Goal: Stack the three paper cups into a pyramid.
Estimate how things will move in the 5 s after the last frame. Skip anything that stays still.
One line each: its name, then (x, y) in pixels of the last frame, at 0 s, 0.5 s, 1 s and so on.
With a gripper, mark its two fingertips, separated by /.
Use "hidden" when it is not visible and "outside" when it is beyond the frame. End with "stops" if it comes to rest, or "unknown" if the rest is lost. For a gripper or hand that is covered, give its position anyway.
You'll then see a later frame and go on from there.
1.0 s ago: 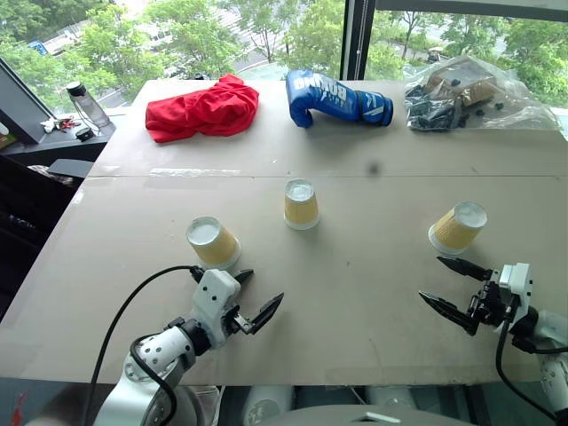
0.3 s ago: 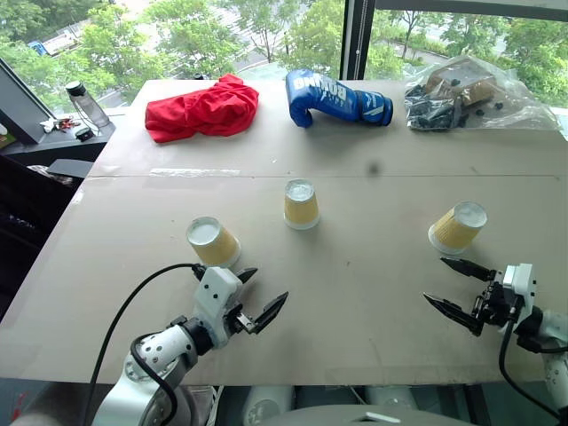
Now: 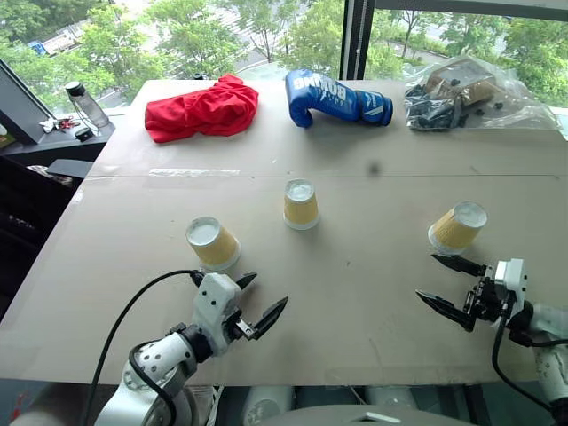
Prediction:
yellow paper cup: (302, 204) (302, 204) (294, 201) (288, 200) (320, 201) (333, 203) (333, 203) (333, 203) (333, 203) (329, 202) (328, 202)
yellow paper cup: (457, 228) (457, 228) (454, 227) (448, 225) (446, 223) (450, 225) (450, 225) (447, 225) (404, 207) (367, 211) (366, 205)
yellow paper cup: (214, 243) (214, 243) (211, 245) (205, 248) (202, 248) (207, 247) stops
left gripper: (257, 273)/(288, 296) (236, 265)/(270, 294) (198, 250)/(237, 272) (198, 242)/(236, 265) (227, 230)/(260, 258) (253, 225)/(280, 258) (298, 217)/(318, 259) (300, 217)/(320, 260) (280, 221)/(302, 258) (261, 226)/(287, 257) (262, 224)/(288, 256)
right gripper: (415, 290)/(430, 254) (337, 246)/(357, 211) (280, 212)/(305, 181) (274, 197)/(292, 177) (307, 197)/(328, 179) (328, 197)/(360, 166) (440, 200)/(492, 185) (440, 209)/(477, 201) (397, 199)/(425, 188) (358, 207)/(382, 190) (351, 204)/(380, 184)

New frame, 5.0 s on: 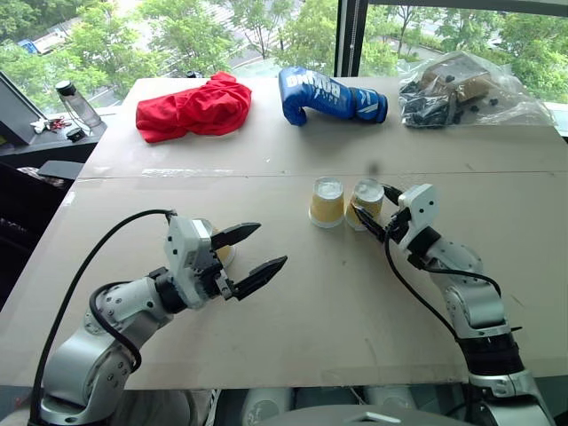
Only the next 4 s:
yellow paper cup: (207, 247) (207, 247) (211, 245) (213, 243) (224, 228) (278, 172) (358, 170) stops
left gripper: (262, 224)/(288, 256) (220, 193)/(264, 216) (191, 211)/(237, 220) (182, 224)/(224, 225) (202, 210)/(233, 212) (264, 148)/(291, 161) (357, 138)/(375, 162) (360, 139)/(379, 163) (360, 136)/(382, 168)
right gripper: (351, 204)/(380, 184) (370, 217)/(399, 192) (386, 256)/(404, 213) (395, 279)/(406, 226) (396, 276)/(409, 224) (411, 257)/(431, 213) (427, 249)/(456, 210) (427, 245)/(456, 208) (423, 246)/(453, 208)

